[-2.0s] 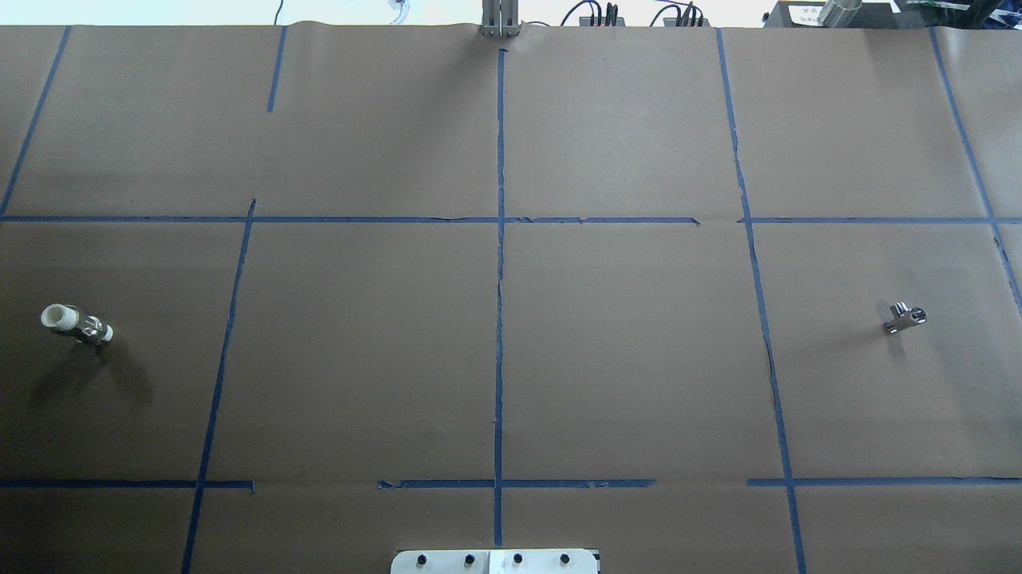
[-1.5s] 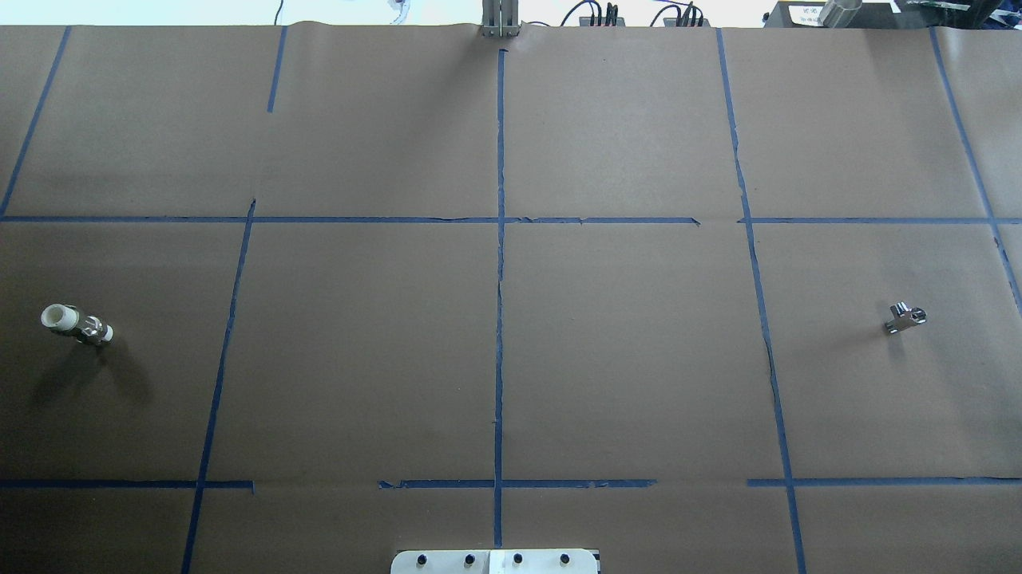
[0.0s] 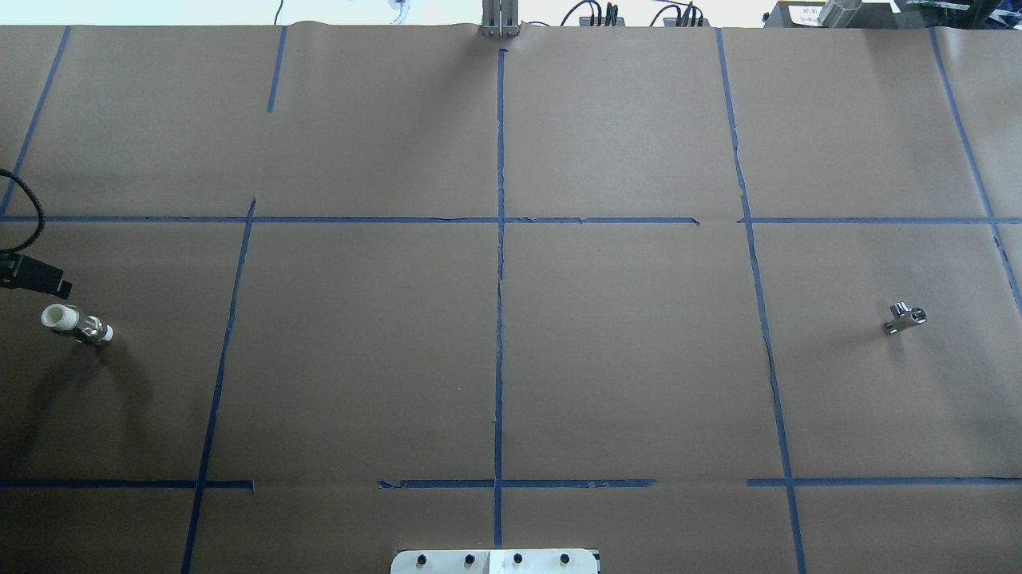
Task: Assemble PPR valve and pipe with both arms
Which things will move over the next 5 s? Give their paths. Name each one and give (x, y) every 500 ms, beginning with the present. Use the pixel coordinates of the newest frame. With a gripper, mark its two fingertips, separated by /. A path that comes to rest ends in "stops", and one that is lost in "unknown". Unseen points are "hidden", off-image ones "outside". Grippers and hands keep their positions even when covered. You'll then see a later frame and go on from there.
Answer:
white and chrome PPR valve: (78, 324) (78, 324) (78, 324) (77, 324) (134, 308) (193, 292) (310, 292) (441, 282) (494, 280) (503, 290) (503, 290)
robot's left gripper: (8, 284)/(70, 291) (20, 303)/(81, 311) (26, 311)/(85, 318) (45, 315)/(77, 319) (62, 307)/(85, 309) (135, 286)/(158, 281) (291, 293)/(315, 284) (434, 279)/(455, 265) (490, 279)/(509, 265) (491, 290)/(510, 277) (480, 295)/(516, 272)

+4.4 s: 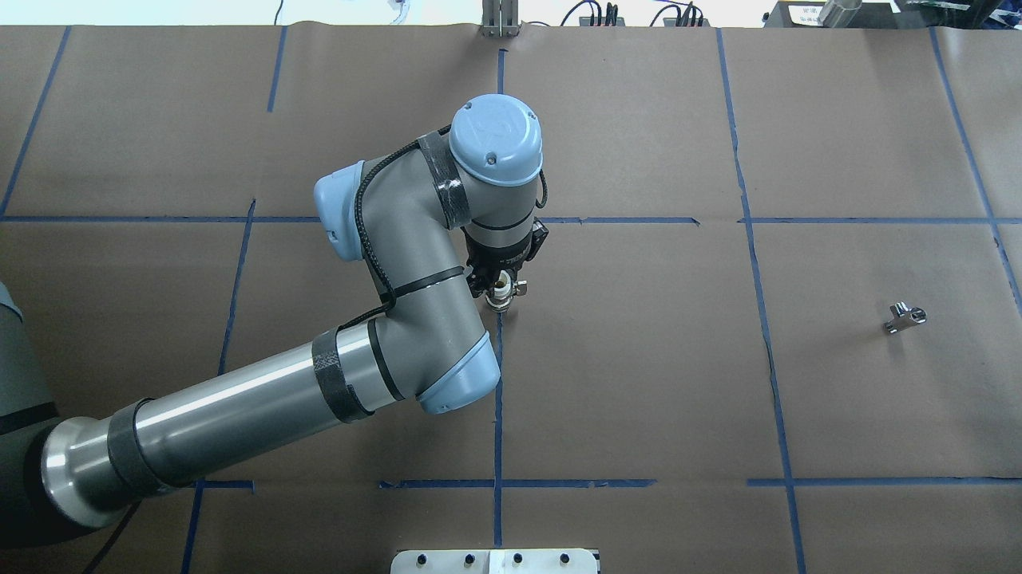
robot's left gripper: (491, 289)/(510, 276) (486, 293)/(511, 276) (460, 295)/(517, 267) (346, 306)/(412, 300) (182, 283)/(249, 296) outside/(28, 267) outside outside stops
robot's right gripper: outside outside outside outside outside outside (930, 259)/(991, 251) (890, 289)/(947, 278) (888, 304)/(939, 292) (881, 324)/(931, 310) (888, 331)/(935, 318)

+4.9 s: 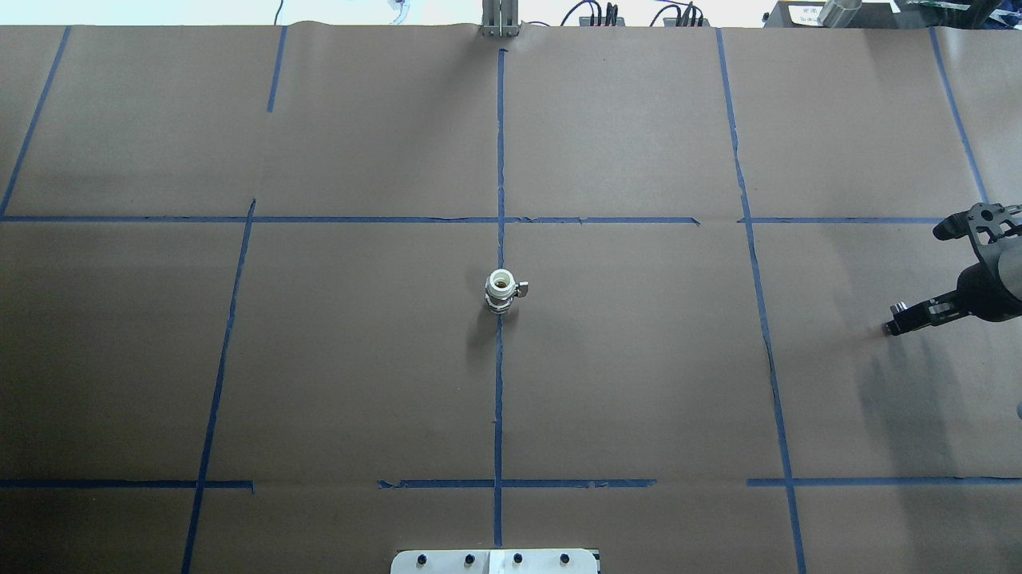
small metal pipe fitting: (905, 317) (902, 315) (858, 290) (793, 253) (674, 246) (554, 267) (507, 278) (501, 275) (499, 267) stops
robot's right gripper: (887, 331)/(936, 317) (896, 328)/(915, 322) (881, 314)/(897, 310) (806, 271)/(825, 269) (665, 266)/(687, 268) (560, 295)/(583, 297) (502, 287)/(525, 286) (498, 281)/(520, 276) (486, 275)/(507, 269) stops

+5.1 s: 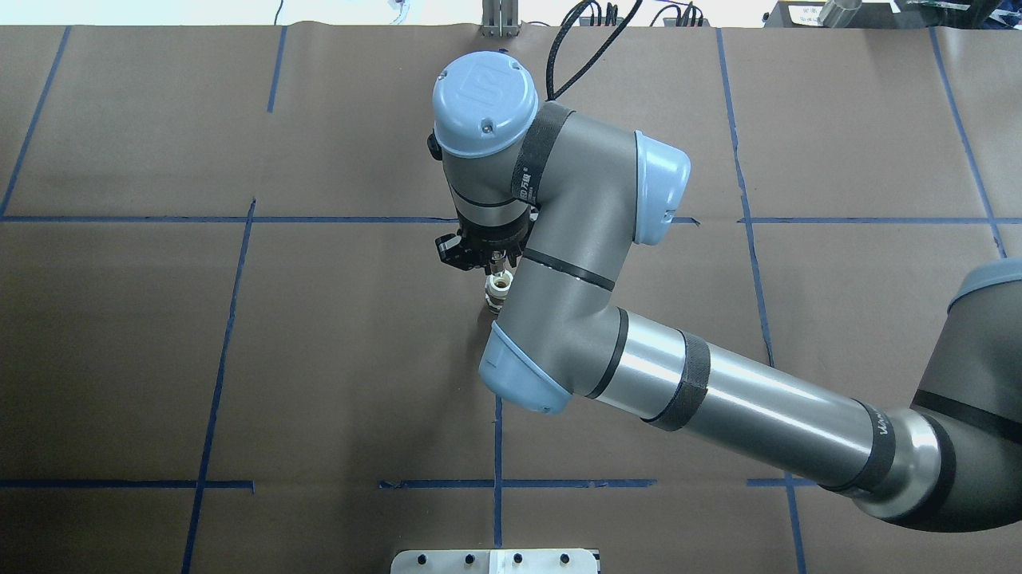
robot's right gripper: (486, 269)/(507, 263) (489, 271)/(510, 265) (490, 274)/(511, 268) (488, 281)/(509, 274) (490, 285)/(510, 279) (494, 288)/(514, 281) (494, 288)/(514, 282) (493, 290)/(513, 284) (491, 294)/(511, 288) (477, 298)/(526, 282) (470, 290)/(532, 269)

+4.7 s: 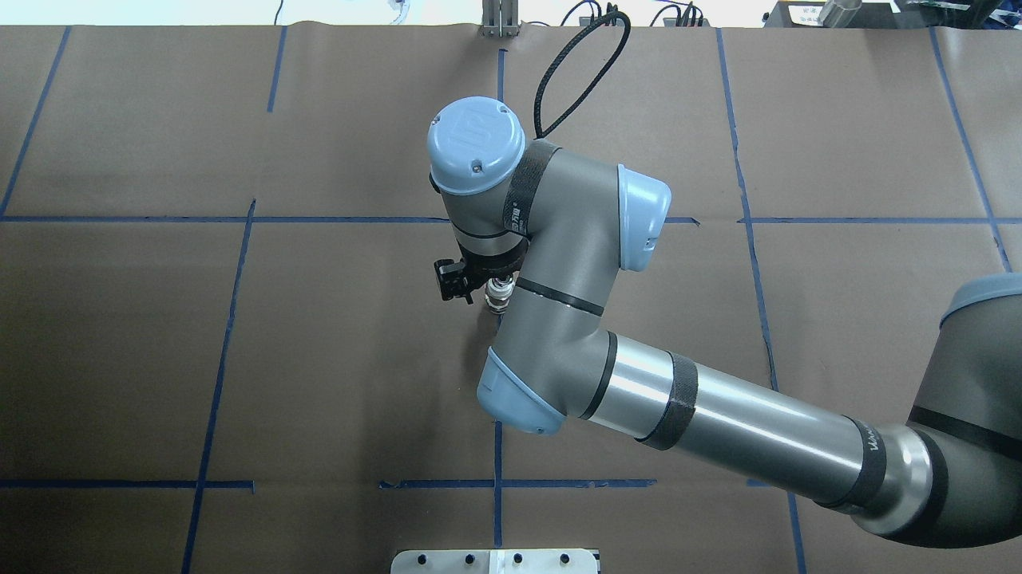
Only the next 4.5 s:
robot's right gripper: (470, 298)/(531, 278) (481, 264)/(544, 246) (535, 218)/(597, 201) (668, 193)/(723, 170) (823, 208)/(871, 178) (1020, 242)/outside outside outside stops

